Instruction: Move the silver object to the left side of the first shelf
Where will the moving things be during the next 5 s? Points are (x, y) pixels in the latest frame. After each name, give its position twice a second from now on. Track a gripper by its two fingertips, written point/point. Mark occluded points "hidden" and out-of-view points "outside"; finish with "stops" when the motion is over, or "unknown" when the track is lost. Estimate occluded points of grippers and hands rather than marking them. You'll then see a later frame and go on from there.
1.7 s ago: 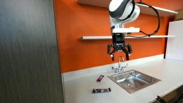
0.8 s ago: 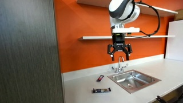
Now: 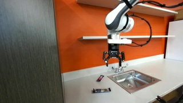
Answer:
gripper: (120, 66)/(108, 66) (115, 72)/(105, 72) (112, 77)/(102, 78) (109, 82)/(100, 83) (107, 85)/(98, 86) (108, 86)/(98, 86) (108, 86)/(98, 87) (108, 86)/(99, 88) (108, 85)/(100, 87) (107, 84)/(101, 87) (103, 84)/(99, 88)

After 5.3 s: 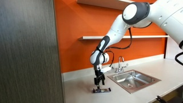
silver snack bar: (102, 91) (102, 91) (102, 91) (102, 91) (102, 91) (102, 90) (102, 90) (102, 89) (101, 87) (102, 84) (103, 80)
gripper: (103, 85)/(99, 89) (103, 85)/(100, 89) (103, 87)/(101, 92) (104, 88)/(102, 93) (104, 89)/(102, 93) (103, 89)/(103, 91) (104, 89)/(103, 91) (104, 89)/(102, 91) (103, 86)/(101, 88) (104, 85)/(101, 86) (105, 82)/(102, 83)

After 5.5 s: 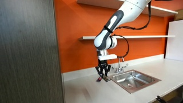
silver snack bar: (104, 77) (104, 70) (104, 62) (104, 55) (103, 50) (101, 45) (99, 39) (99, 34) (98, 32) stops
gripper: (106, 77)/(103, 78) (105, 70)/(102, 70) (106, 61)/(102, 62) (106, 55)/(102, 56) (104, 50)/(101, 51) (102, 45)/(99, 46) (101, 40)/(97, 40) (100, 34)/(97, 34) (100, 32)/(96, 32) (98, 33)/(95, 34) (98, 33)/(95, 33)

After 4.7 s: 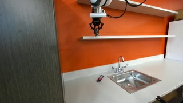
gripper: (98, 33)/(95, 33) (98, 33)/(95, 33) (98, 34)/(95, 34) (98, 35)/(95, 35) (100, 35)/(93, 35) (101, 34)/(93, 34) (103, 33)/(95, 33) (105, 34)/(96, 35) (107, 38)/(98, 38) (110, 49)/(100, 50) (115, 67)/(104, 67)

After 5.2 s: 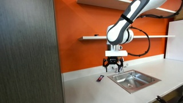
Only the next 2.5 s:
gripper: (118, 71)/(107, 71) (125, 74)/(115, 76) (130, 74)/(121, 76) (133, 75)/(124, 77) stops

